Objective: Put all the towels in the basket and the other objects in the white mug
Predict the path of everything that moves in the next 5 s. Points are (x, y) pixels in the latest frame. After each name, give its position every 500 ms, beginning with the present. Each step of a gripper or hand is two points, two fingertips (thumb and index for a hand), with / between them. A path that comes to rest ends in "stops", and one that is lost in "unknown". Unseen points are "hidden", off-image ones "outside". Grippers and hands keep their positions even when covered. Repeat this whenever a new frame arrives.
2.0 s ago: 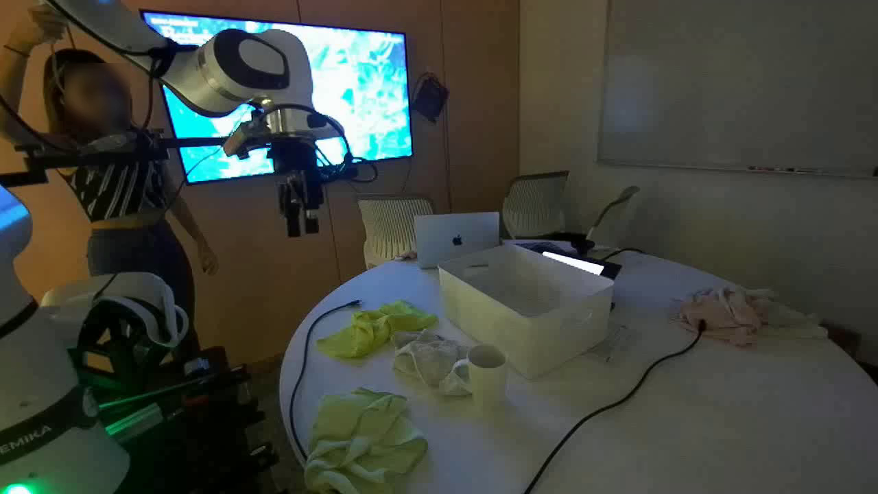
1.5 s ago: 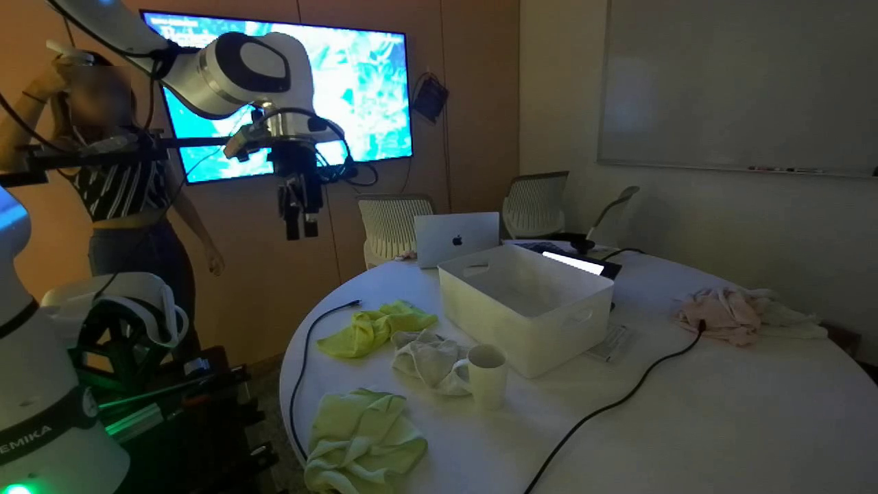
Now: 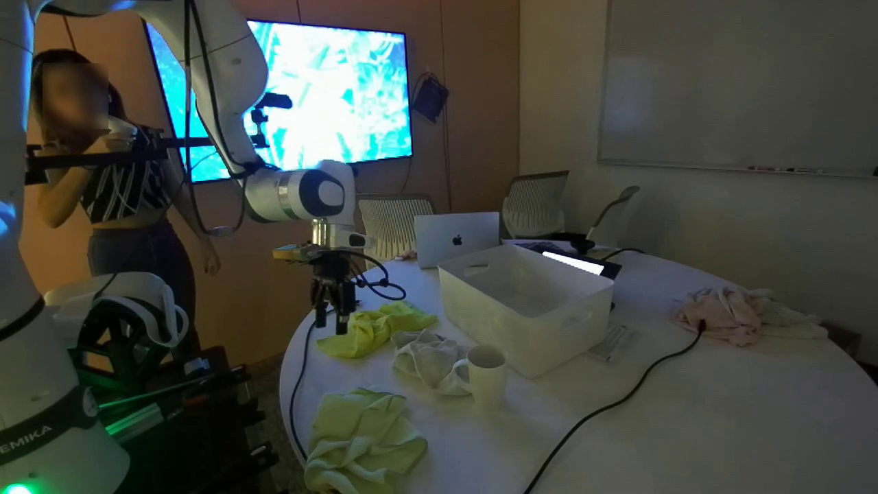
light green towel: (362, 442) (362, 442) (362, 442) (362, 442) (362, 443) (362, 444) (365, 444) (370, 438) (377, 422) (382, 391) (376, 346)
dark tape roll: hidden hidden hidden hidden hidden hidden hidden hidden hidden (397, 332) (400, 354)
hand on the left: (117, 133)/(129, 140) (111, 146)/(124, 153) (106, 159)/(118, 165) (101, 169)/(114, 176) (101, 170)/(113, 177) (100, 171)/(113, 178) (105, 153)/(117, 159) (109, 125)/(122, 132) (110, 89)/(124, 98) (108, 49)/(122, 57) (113, 20)/(127, 27)
gripper: (343, 333)/(323, 327) (347, 347)/(327, 341) (369, 365)/(349, 358) (390, 384)/(370, 375) (403, 403)/(382, 393) (401, 413)/(388, 407) (397, 407)/(396, 407) (402, 384)/(401, 384) (406, 339)/(405, 339) (396, 287)/(395, 287) (379, 243)/(378, 243)

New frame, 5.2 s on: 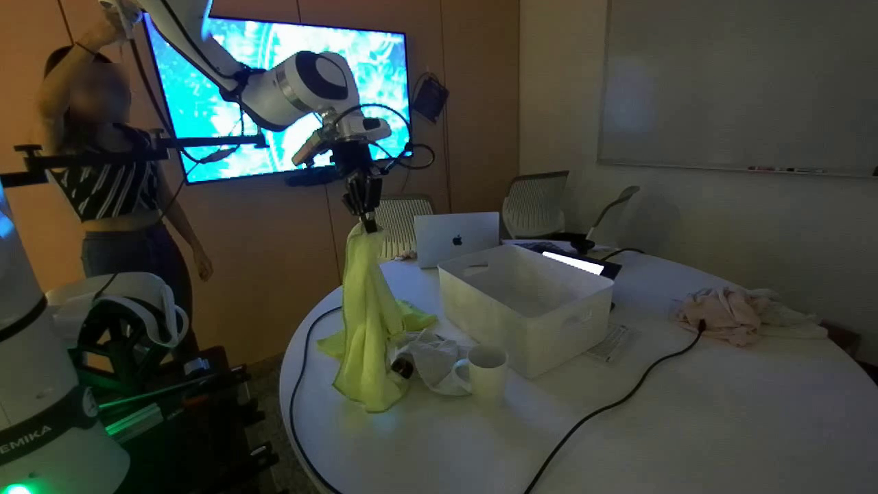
light green towel: (370, 325) (374, 280) (390, 255) (417, 240) (444, 225) (469, 205) (480, 211) (492, 246) (506, 290) (513, 313) (513, 313)
hand on the left: (117, 11)/(130, 16) (133, 1)/(149, 7) (160, 0)/(176, 4) (188, 0)/(203, 4) (215, 0)/(230, 4) outside outside outside outside (130, 23)/(143, 28) outside
hand on the right: (211, 269)/(206, 280) (212, 269)/(206, 280) (217, 269)/(213, 280) (234, 265)/(230, 276) (252, 262)/(247, 273) (261, 258)/(256, 269) (260, 257)/(255, 268) (259, 259)/(254, 270) (259, 262)/(254, 273) (257, 263)/(252, 274) (249, 266)/(244, 276)
gripper: (374, 232)/(373, 232) (374, 189)/(374, 190) (391, 166)/(391, 167) (423, 155)/(422, 156) (455, 137)/(454, 138) (476, 112)/(475, 113) (492, 116)/(492, 116) (507, 159)/(503, 162) (505, 153)/(492, 164) (486, 159)/(470, 170) (478, 181)/(460, 191)

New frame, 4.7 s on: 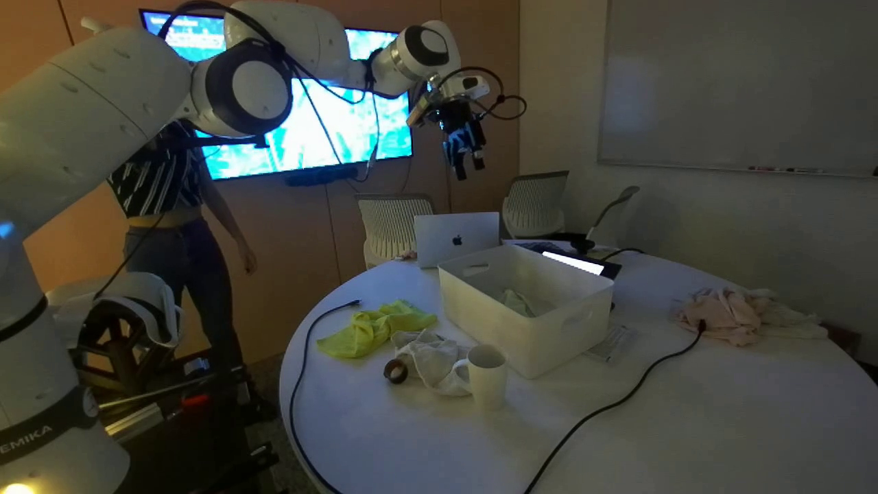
hand on the left: (103, 30)/(115, 36) outside outside outside outside outside (96, 163)/(111, 172) (102, 161)/(116, 170) (95, 158)/(110, 167) (99, 169)/(115, 178) (101, 177)/(117, 186)
hand on the right: (255, 263)/(250, 273) (244, 269)/(238, 278) (231, 270)/(226, 280) (223, 271)/(217, 281) (218, 272)/(212, 282) (217, 272)/(211, 282) (220, 269)/(214, 279) (224, 268)/(218, 279) stops
gripper: (481, 169)/(465, 179) (474, 196)/(456, 204) (460, 242)/(443, 242) (441, 311)/(423, 302) (393, 399)/(377, 378) (376, 420)/(361, 395) (395, 397)/(376, 375) (416, 378)/(394, 359) (416, 377)/(393, 359) (408, 376)/(386, 359) (408, 384)/(385, 367)

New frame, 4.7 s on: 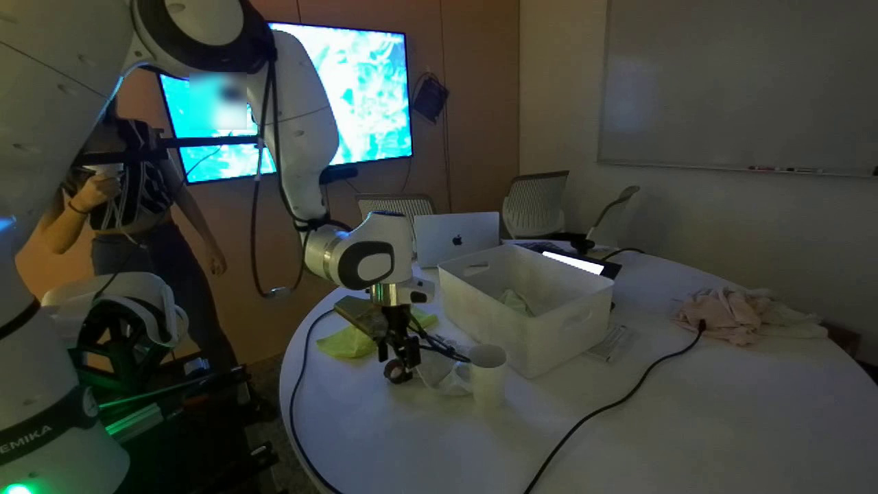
dark tape roll: (395, 370) (396, 371) (398, 372) (405, 376) (406, 376) (407, 377) (410, 383) (412, 383) (415, 358) (436, 320) (466, 316)
hand on the left: (101, 174)/(117, 182) (101, 179)/(117, 188) (99, 184)/(116, 193) (93, 182)/(110, 190) (95, 189)/(111, 199) (95, 192)/(111, 200) (89, 184)/(104, 192) outside (104, 117)/(119, 124) (123, 132)/(139, 140) (125, 136)/(141, 144)
gripper: (407, 378)/(384, 361) (411, 388)/(388, 370) (414, 387)/(391, 370) (422, 391)/(400, 372) (431, 401)/(411, 379) (427, 407)/(407, 385) (425, 403)/(415, 392) (418, 395)/(416, 393) (420, 365)/(418, 363) (443, 326)/(441, 325) (473, 321)/(472, 320)

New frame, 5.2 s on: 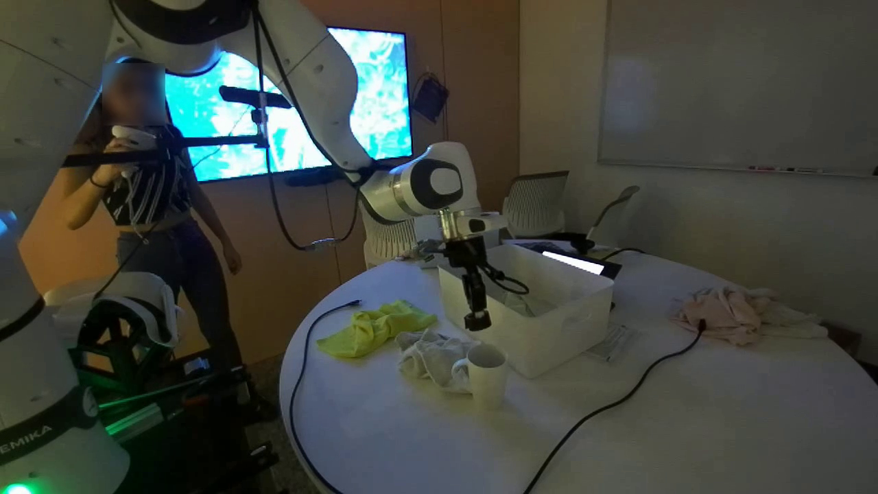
dark tape roll: (477, 320) (489, 344) hidden hidden hidden hidden hidden hidden hidden hidden hidden
hand on the left: (122, 141)/(139, 150) (119, 159)/(135, 169) (110, 156)/(125, 165) (101, 151)/(116, 160) (117, 141)/(133, 150) (140, 150)/(155, 159) (154, 167)/(169, 175) (150, 172)/(165, 181) (147, 170)/(162, 178) (143, 163)/(158, 171) (131, 145)/(147, 152)
gripper: (482, 328)/(481, 327) (494, 352)/(494, 350) (499, 367)/(498, 364) (494, 355)/(489, 346) (466, 332)/(458, 323) (434, 329)/(419, 321) (435, 338)/(416, 331) (443, 353)/(423, 344) (452, 361)/(431, 352) (454, 362)/(441, 356) (449, 356)/(447, 355)

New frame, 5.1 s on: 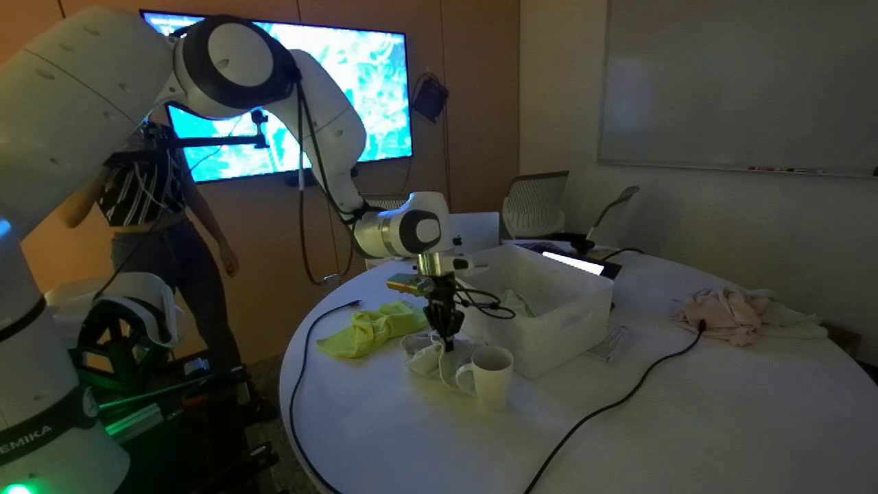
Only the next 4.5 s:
white towel: (442, 360) (444, 338) (426, 318) (409, 300) (393, 283) (421, 271) (445, 247) (471, 235) (494, 236) (508, 310)
hand on the left: (128, 139)/(143, 145) (121, 97)/(137, 107) (107, 59)/(124, 68) (116, 40)/(132, 49) (139, 35)/(156, 43) (183, 23)/(197, 31) (222, 22)/(236, 33) (237, 25)/(250, 34) outside (215, 33)/(230, 40)
hand on the right: (237, 263)/(232, 274) (237, 266)/(232, 277) (236, 267)/(231, 278) (238, 268)/(233, 279) (242, 269)/(236, 280) (249, 268)/(244, 278) (257, 265)/(251, 276) stops
gripper: (450, 350)/(447, 350) (447, 316)/(444, 315) (437, 264)/(435, 264) (405, 227)/(403, 227) (395, 214)/(393, 214) (426, 202)/(424, 203) (453, 184)/(451, 185) (479, 172)/(476, 172) (498, 166)/(496, 167) (504, 194)/(495, 197)

